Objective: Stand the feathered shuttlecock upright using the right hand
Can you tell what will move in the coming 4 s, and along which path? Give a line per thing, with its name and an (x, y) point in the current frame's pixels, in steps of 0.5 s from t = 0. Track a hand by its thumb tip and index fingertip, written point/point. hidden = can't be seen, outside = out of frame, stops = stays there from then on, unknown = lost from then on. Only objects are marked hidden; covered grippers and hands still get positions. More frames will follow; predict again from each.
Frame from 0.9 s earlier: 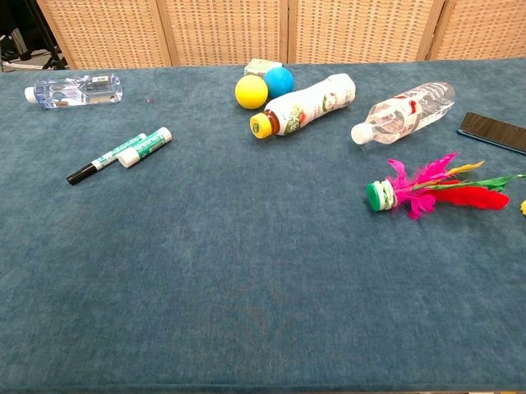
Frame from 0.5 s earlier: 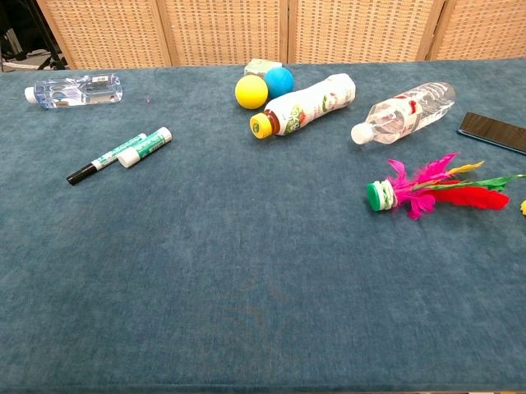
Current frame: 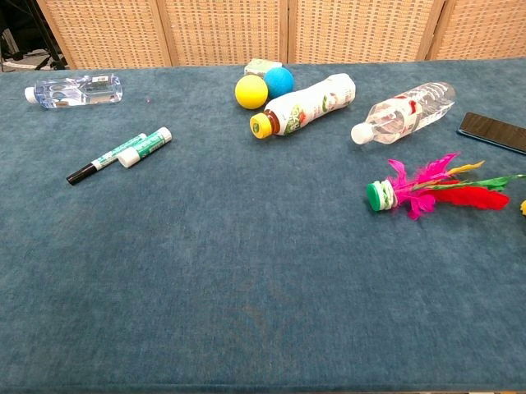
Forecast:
colorful feathered shuttlecock: (437, 187) (437, 187) (435, 185) (439, 184) (452, 174) (425, 160) (389, 160) (365, 155) (352, 151)
right five-fingered robot hand: outside (496, 188)/(482, 162) (487, 180)/(484, 169) (487, 170)/(490, 164) (480, 146)/(482, 140) (443, 127)/(435, 116) (417, 139)/(361, 51) outside outside

